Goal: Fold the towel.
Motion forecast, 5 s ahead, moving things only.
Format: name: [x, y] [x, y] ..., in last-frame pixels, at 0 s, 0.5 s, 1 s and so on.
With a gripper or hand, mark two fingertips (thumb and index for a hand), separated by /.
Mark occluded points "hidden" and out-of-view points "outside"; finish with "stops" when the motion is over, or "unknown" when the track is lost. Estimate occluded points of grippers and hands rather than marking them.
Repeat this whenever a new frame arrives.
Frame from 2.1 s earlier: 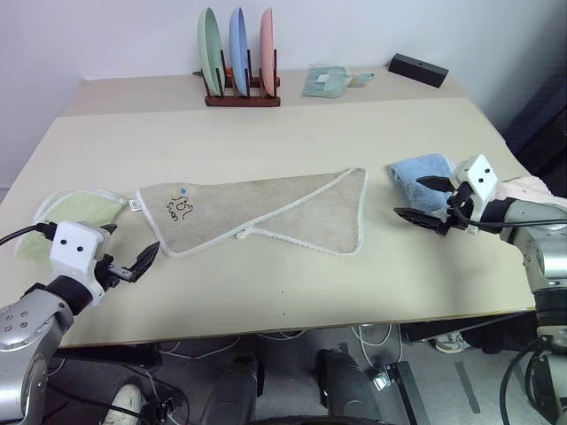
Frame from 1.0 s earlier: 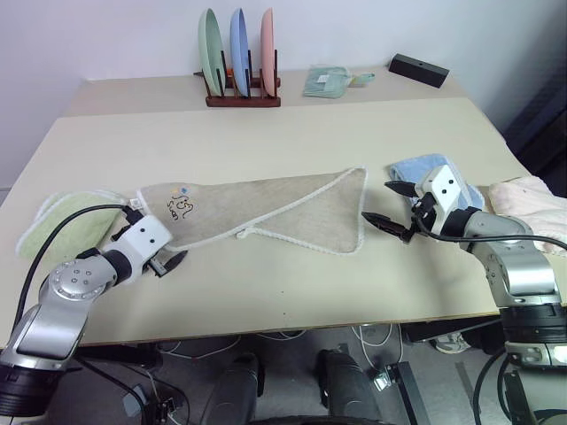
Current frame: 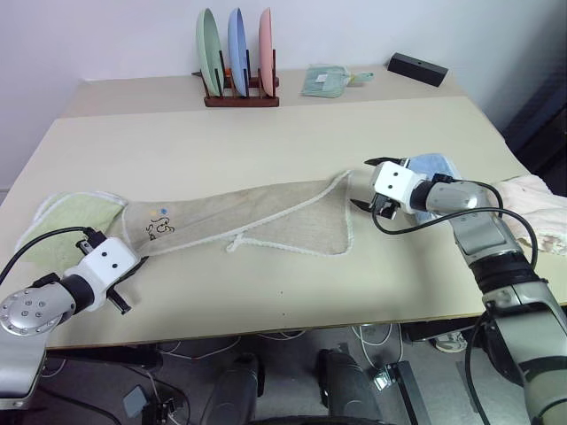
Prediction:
beige towel with white trim: [247, 218] [240, 218] [237, 199] [235, 97] [251, 178] [254, 231] [250, 233] [246, 231] [246, 230] [250, 229] [252, 229]
left gripper: [144, 254]/[149, 257] [143, 258]/[148, 260] [135, 233]/[141, 236] [89, 62]/[94, 65] [121, 213]/[127, 216] [128, 265]/[132, 267] [132, 257]/[136, 259] [114, 237]/[132, 243] [97, 229]/[125, 239] [149, 228]/[173, 245] [211, 228]/[230, 250]
right gripper: [364, 162]/[350, 199] [329, 151]/[330, 187] [336, 150]/[336, 155] [379, 42]/[379, 46] [387, 166]/[386, 172] [375, 211]/[375, 216] [352, 190]/[352, 195] [348, 171]/[347, 187] [368, 165]/[359, 196] [363, 206]/[354, 224] [349, 230]/[348, 233]

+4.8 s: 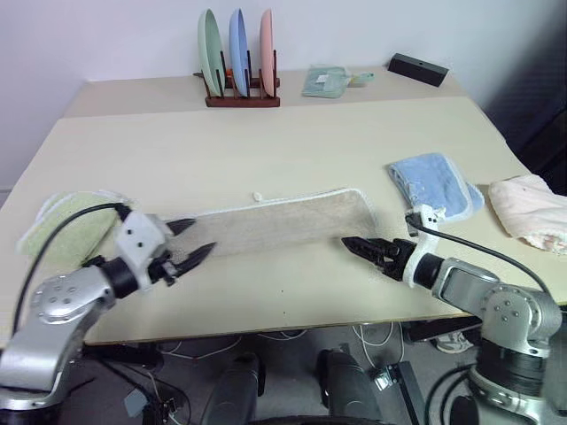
beige towel with white trim: [253, 228] [251, 229] [289, 224] [304, 223] [286, 227] [285, 227] [287, 227] [290, 228] [290, 226] [260, 225] [260, 226]
left gripper: [196, 220]/[216, 243] [228, 236]/[246, 260] [246, 240]/[262, 265] [250, 238]/[266, 262] [248, 240]/[265, 264] [237, 243]/[256, 264] [217, 261]/[240, 275] [219, 257]/[228, 255] [214, 230]/[218, 228] [180, 217]/[185, 215] [220, 222]/[233, 231]
right gripper: [344, 238]/[341, 240] [356, 221]/[356, 225] [396, 195]/[397, 201] [368, 203]/[368, 207] [329, 208]/[323, 218] [346, 187]/[342, 193] [322, 215]/[320, 218] [311, 196]/[306, 234] [302, 210]/[298, 254] [308, 219]/[303, 263] [315, 218]/[308, 259]
human hand: outside outside outside [536, 114]/[540, 120] [533, 114]/[536, 119] [526, 114]/[530, 119] [526, 117]/[531, 123] [525, 119]/[530, 125] [532, 119]/[535, 126] [527, 119]/[530, 125] [525, 117]/[529, 124]

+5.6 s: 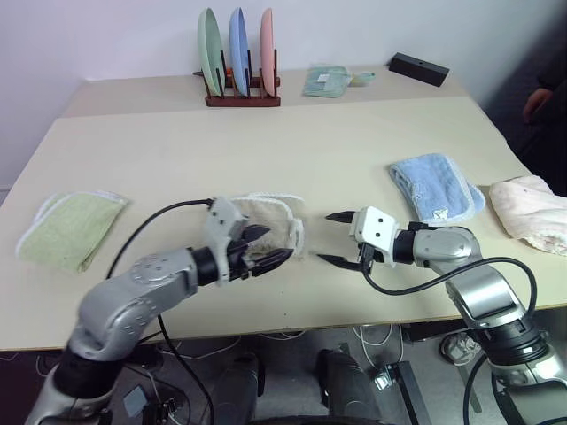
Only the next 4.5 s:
beige towel with white trim: [260, 228] [259, 228] [260, 229] [260, 229] [257, 229] [261, 222] [304, 200] [441, 174] [445, 178] [445, 178]
left gripper: [270, 228]/[293, 251] [250, 225]/[265, 237] [252, 220]/[260, 227] [192, 218]/[221, 224] [168, 221]/[204, 230] [180, 228]/[216, 241] [207, 231]/[240, 248] [240, 218]/[269, 238] [236, 221]/[265, 241] [184, 209]/[219, 222]
right gripper: [324, 217]/[315, 254] [310, 222]/[306, 237] [284, 228]/[283, 231] [305, 214]/[289, 230] [299, 219]/[284, 229] [286, 214]/[283, 217] [331, 194]/[329, 197] [461, 181]/[461, 186] [454, 180]/[448, 188] [414, 148]/[382, 167]

